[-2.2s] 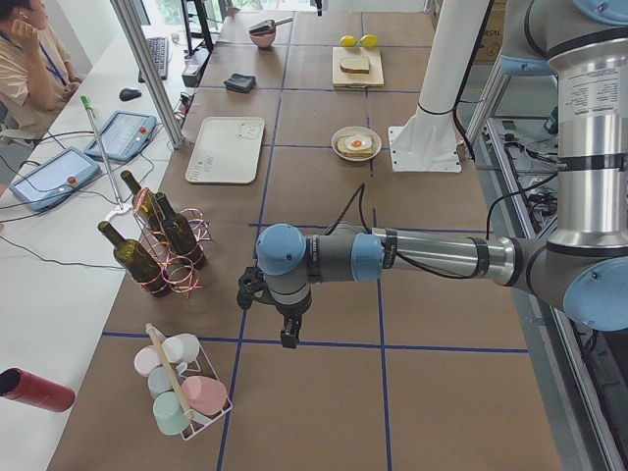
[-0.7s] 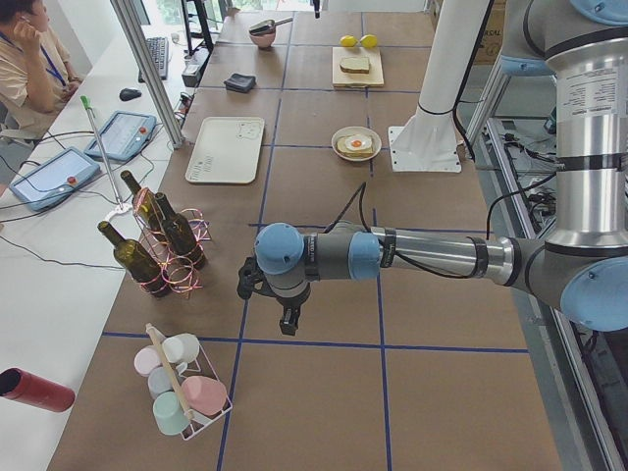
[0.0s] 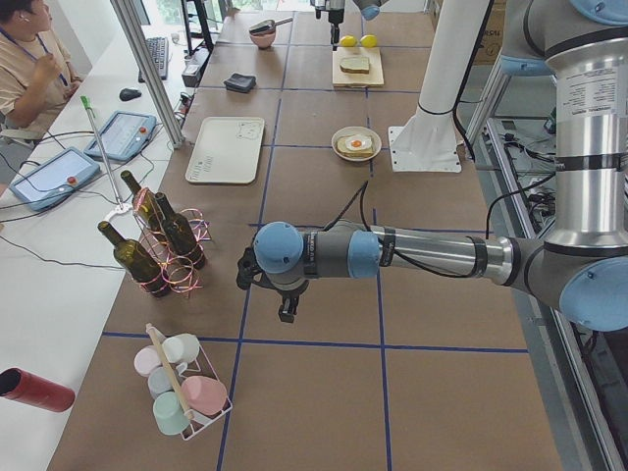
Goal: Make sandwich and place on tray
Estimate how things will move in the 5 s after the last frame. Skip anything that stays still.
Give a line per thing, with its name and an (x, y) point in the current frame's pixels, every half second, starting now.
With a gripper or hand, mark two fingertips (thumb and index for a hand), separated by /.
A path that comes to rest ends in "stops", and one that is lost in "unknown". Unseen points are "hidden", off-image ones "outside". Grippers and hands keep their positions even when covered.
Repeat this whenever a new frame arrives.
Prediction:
plain bread slice: (355, 65) (355, 65) (355, 65) (355, 65) (355, 66) (355, 67) (355, 68) (354, 69) (351, 70) (346, 77) (351, 100)
hand on the left: (47, 56)/(54, 57) (60, 76)/(70, 79) (50, 75)/(59, 81) (37, 72)/(45, 80) (25, 68)/(33, 75) (17, 65)/(25, 70) (14, 64)/(23, 69) (12, 63)/(21, 68) (11, 62)/(20, 67) stops
hand on the right: (72, 85)/(65, 94) (71, 82)/(65, 92) (60, 79)/(55, 89) (49, 75)/(44, 86) (41, 74)/(37, 84) (37, 73)/(34, 83) stops
robot's right gripper: (336, 53)/(334, 47) (351, 59)/(351, 54) (355, 63)/(355, 59) (356, 63)/(356, 61) (356, 62)/(356, 62) (356, 62)/(356, 62) (356, 61)/(356, 61) (357, 60)/(357, 60) (354, 59)/(354, 59) (345, 69)/(345, 69) (350, 97)/(350, 97)

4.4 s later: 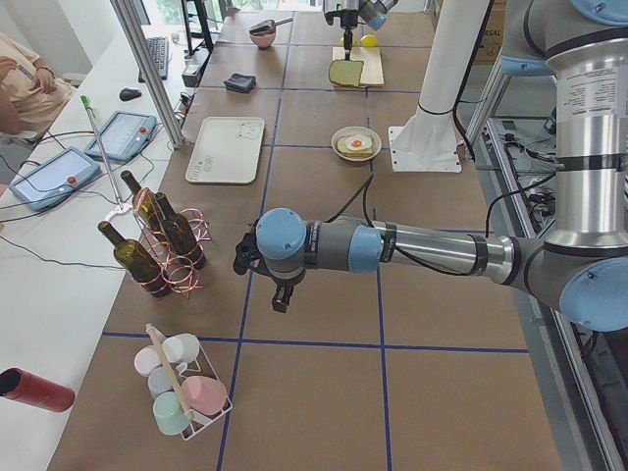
plain bread slice: (345, 73) (350, 95) (355, 118) (358, 135) (357, 136) (356, 137) (356, 137) (356, 137) (356, 137) (356, 137) hidden
hand on the right: (36, 75)/(34, 85) (36, 75)/(33, 86) (36, 75)/(32, 86) (35, 76)/(31, 86) (36, 76)/(31, 87) (36, 76)/(31, 87) (34, 72)/(30, 84) (31, 68)/(29, 79) (28, 65)/(27, 75) (28, 65)/(24, 73) (27, 65)/(22, 73)
robot's left gripper: (285, 302)/(296, 268) (285, 302)/(297, 268) (285, 302)/(297, 268) (285, 300)/(296, 266) (285, 300)/(296, 266) (286, 301)/(297, 267) (286, 281)/(298, 249) (301, 235)/(308, 205) (326, 196)/(327, 170) (341, 182)/(340, 159) (344, 164)/(342, 150)
robot's right gripper: (347, 66)/(347, 66) (347, 90)/(347, 90) (359, 117)/(359, 117) (359, 125)/(359, 125) (357, 126)/(357, 126) (356, 124)/(356, 127) (338, 107)/(340, 112) (319, 82)/(324, 84) (317, 73)/(320, 72) (316, 64)/(316, 61) (312, 54)/(310, 50)

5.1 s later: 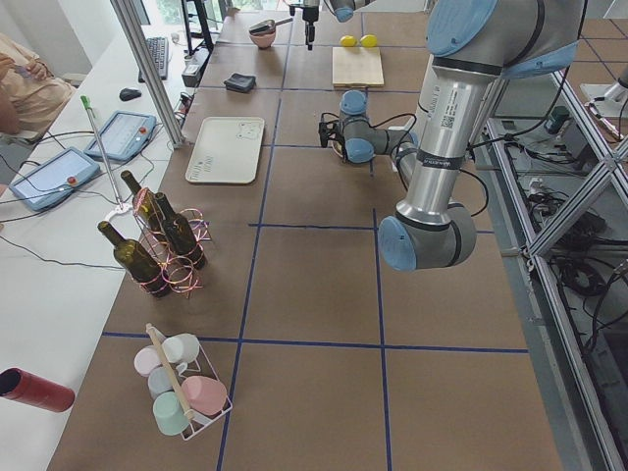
plain bread slice: hidden hidden (356, 137) (356, 137) (355, 137) (353, 125) (332, 113) (294, 111) (253, 123) (236, 131) (228, 136)
round plate with egg toast: (356, 144) (356, 144) (356, 144) (356, 144) (356, 143) (354, 132) (333, 120) (295, 116) (255, 129) (239, 137) (231, 142)
robot's left gripper: (345, 163)/(344, 150) (358, 163)/(356, 155) (362, 165)/(361, 157) (363, 165)/(361, 158) (363, 161)/(362, 159) (363, 149)/(363, 148) (353, 131)/(353, 130) (307, 130)/(307, 129) (268, 141)/(268, 141) (249, 153)/(248, 152) (250, 153)/(246, 149)

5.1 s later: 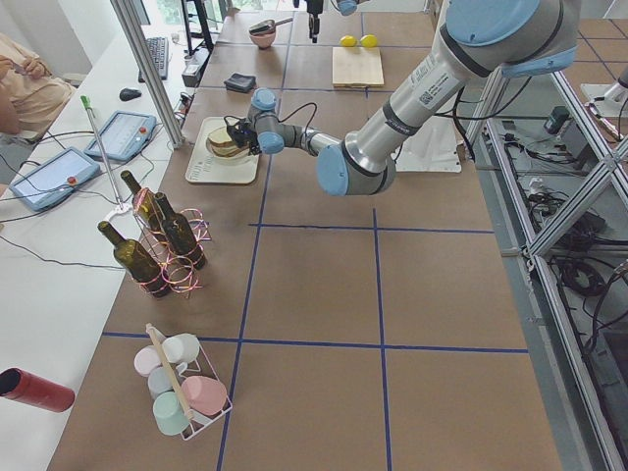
robot's left gripper: (250, 154)/(246, 148) (253, 163)/(249, 155) (263, 199)/(263, 188) (249, 263)/(258, 246) (240, 335)/(258, 303) (267, 343)/(280, 308) (264, 340)/(279, 305) (267, 341)/(281, 306) (272, 343)/(285, 309) (274, 341)/(287, 307) (273, 335)/(287, 301)
robot's right gripper: (316, 46)/(313, 41) (314, 45)/(312, 40) (307, 34)/(306, 28) (307, 15)/(305, 8) (307, 6)/outside (306, 5)/outside (309, 10)/(308, 3) (310, 12)/(309, 5) (311, 15)/(309, 8) stops

